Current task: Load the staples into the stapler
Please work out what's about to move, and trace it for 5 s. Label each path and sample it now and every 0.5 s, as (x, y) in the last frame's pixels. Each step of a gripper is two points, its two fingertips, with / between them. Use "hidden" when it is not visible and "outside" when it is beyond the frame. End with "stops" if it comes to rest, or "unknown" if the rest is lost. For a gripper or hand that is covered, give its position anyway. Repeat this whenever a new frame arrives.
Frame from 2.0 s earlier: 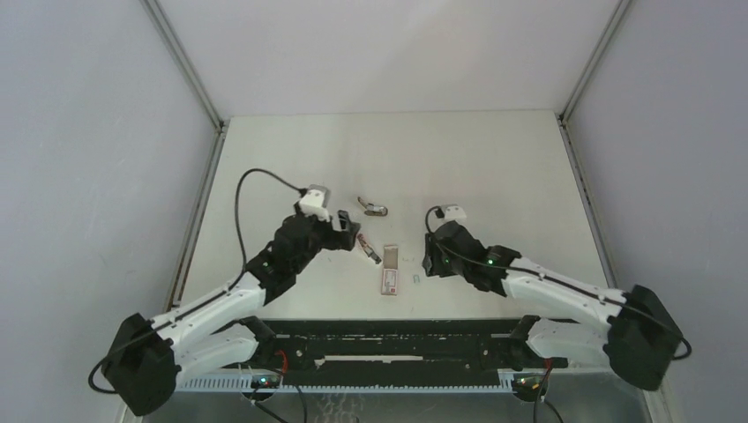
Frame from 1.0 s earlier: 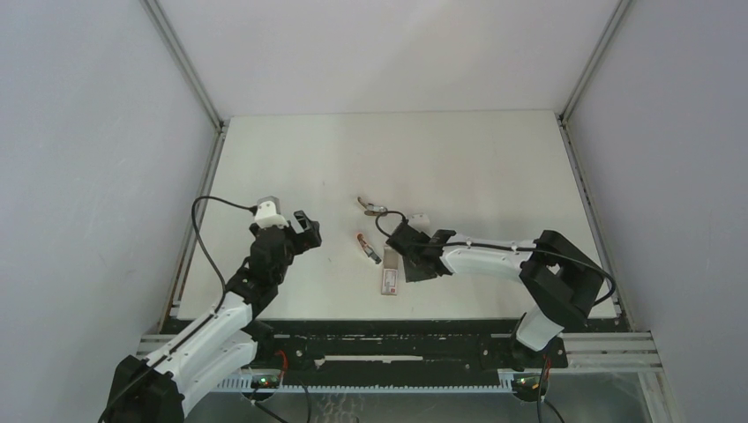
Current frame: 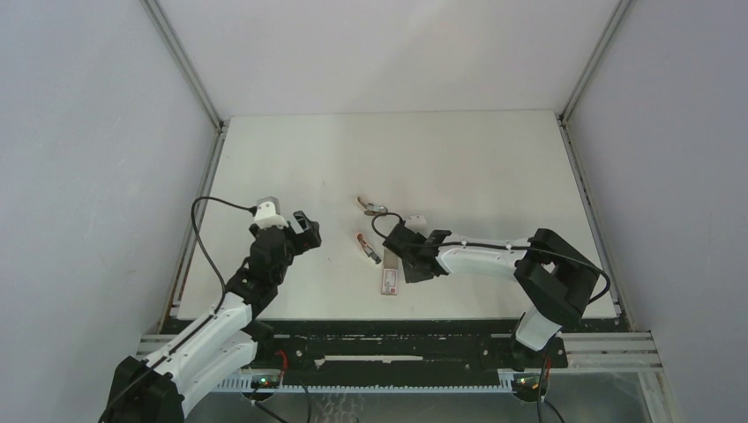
beige mini stapler: (373, 208) (373, 208) (373, 208) (373, 208) (375, 208) (388, 219) (404, 239) (405, 256) (406, 272) stops
robot's left gripper: (287, 231)/(315, 223) (301, 223)/(326, 218) (346, 197)/(366, 195) (354, 202)/(371, 199) (362, 196)/(368, 196) (373, 201)/(376, 202) (404, 229)/(407, 231) (408, 254)/(410, 256) stops
robot's right gripper: (413, 277)/(417, 276) (412, 267)/(415, 267) (428, 240)/(430, 240) (424, 237)/(427, 237) (423, 237)/(425, 237) (428, 234)/(430, 233) (438, 243)/(440, 242) (422, 268)/(424, 267) (415, 272)/(417, 271) (412, 277)/(414, 276) (409, 275)/(411, 274)

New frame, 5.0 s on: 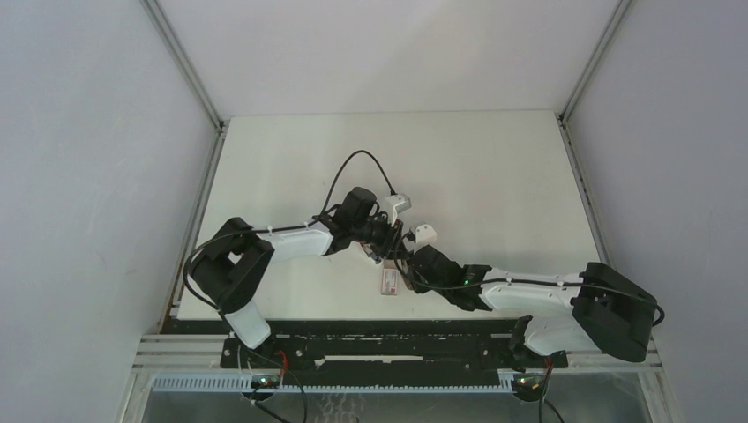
robot's left gripper: (407, 254)/(409, 256) (407, 254)/(408, 256) (406, 254)/(408, 256) (406, 254)/(408, 256) (406, 254)/(408, 256) (404, 253)/(406, 255) (394, 253)/(397, 255) (397, 262)/(400, 264) (397, 264)/(402, 266) (402, 272)/(421, 284) (401, 260)/(412, 280)
robot's right gripper: (409, 275)/(411, 274) (408, 274)/(410, 274) (406, 275)/(413, 273) (408, 270)/(415, 267) (412, 275)/(417, 273) (412, 273)/(417, 271) (417, 273)/(428, 270) (417, 281)/(426, 280) (413, 283)/(419, 282) (417, 282)/(425, 281) (433, 269)/(445, 267)

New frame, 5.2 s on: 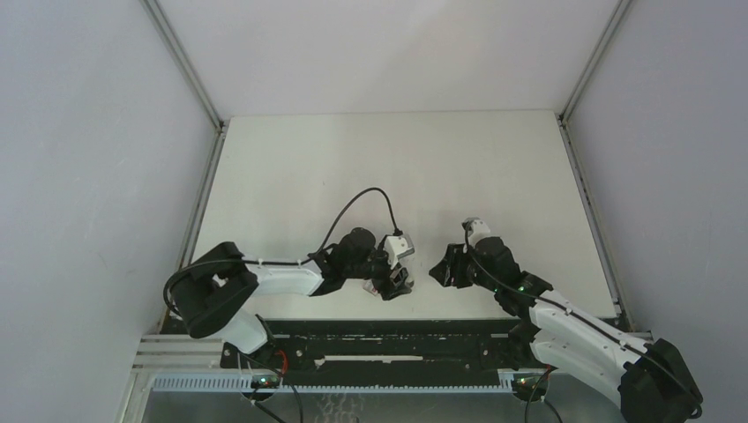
beige mini stapler: (404, 282) (404, 283) (405, 282) (406, 285) (407, 283) (408, 287) (412, 288) (448, 254) (460, 249) stops
robot's left gripper: (402, 268)/(411, 289) (405, 277)/(409, 284) (399, 280)/(408, 294) (402, 286)/(405, 291) (404, 284)/(407, 290) (408, 288)/(412, 294) (407, 287)/(411, 295) (371, 236)/(389, 252) (326, 219)/(350, 227) (342, 230)/(362, 236) (362, 231)/(370, 233)
robot's right gripper: (431, 271)/(443, 269) (431, 270)/(442, 269) (432, 271)/(443, 269) (428, 270)/(444, 269) (415, 281)/(428, 284) (409, 278)/(421, 284) (408, 282)/(411, 284) (442, 242)/(447, 243) (452, 243)/(466, 249) (469, 230)/(496, 242) (471, 228)/(498, 239)

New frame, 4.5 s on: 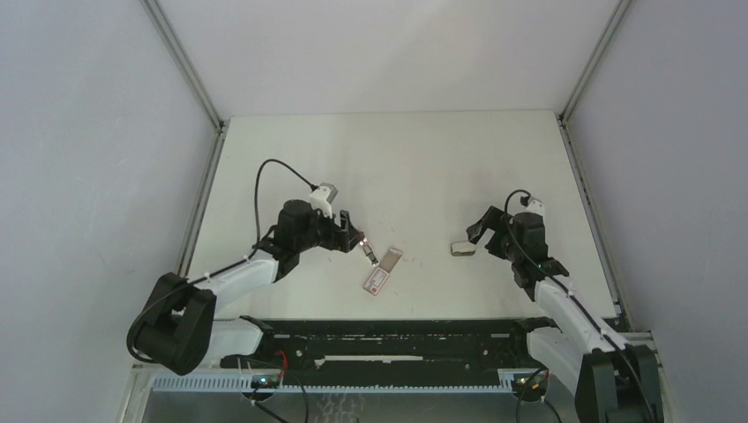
pink mini stapler: (368, 248) (368, 248) (361, 249) (353, 250) hidden hidden (359, 258) (359, 258) hidden hidden hidden
robot's left gripper: (342, 229)/(363, 235) (363, 231)/(370, 234) (357, 227)/(360, 229) (347, 229)/(351, 231) (350, 238)/(354, 240) (349, 242)/(367, 251) (357, 231)/(381, 243) (365, 238)/(384, 246) (361, 249)/(379, 257) (348, 259)/(367, 268) (348, 265)/(360, 271)

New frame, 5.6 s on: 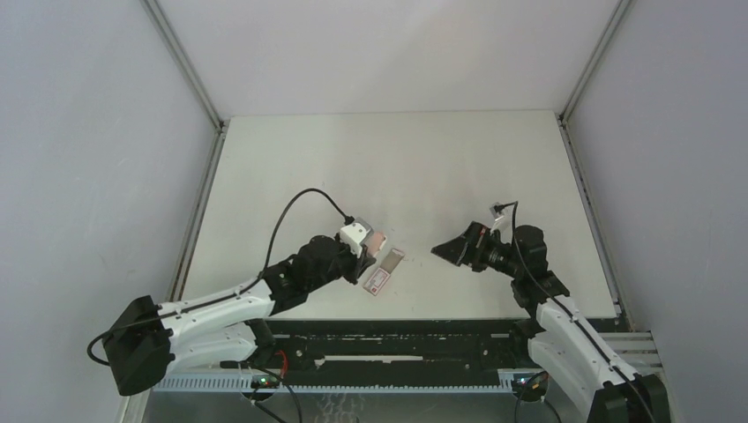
pink mini stapler: (375, 243) (398, 258) (401, 270) (400, 274) (400, 273) (401, 268) hidden hidden hidden hidden (435, 244)
robot's left gripper: (371, 256)/(373, 257) (393, 267)/(395, 271) (399, 280)/(401, 284) (396, 281)/(399, 285) (394, 281)/(397, 286) (395, 276)/(398, 281) (417, 255)/(420, 258) (427, 252)/(431, 255) (420, 239)/(438, 253) (310, 187)/(332, 185) (221, 225)/(248, 208)
robot's right gripper: (432, 249)/(448, 253) (415, 270)/(425, 267) (402, 266)/(414, 263) (398, 265)/(409, 263) (402, 263)/(406, 263) (404, 259)/(426, 253) (447, 239)/(476, 241) (461, 243)/(491, 248) (460, 242)/(490, 246) (473, 215)/(505, 221) (508, 222)/(540, 235)

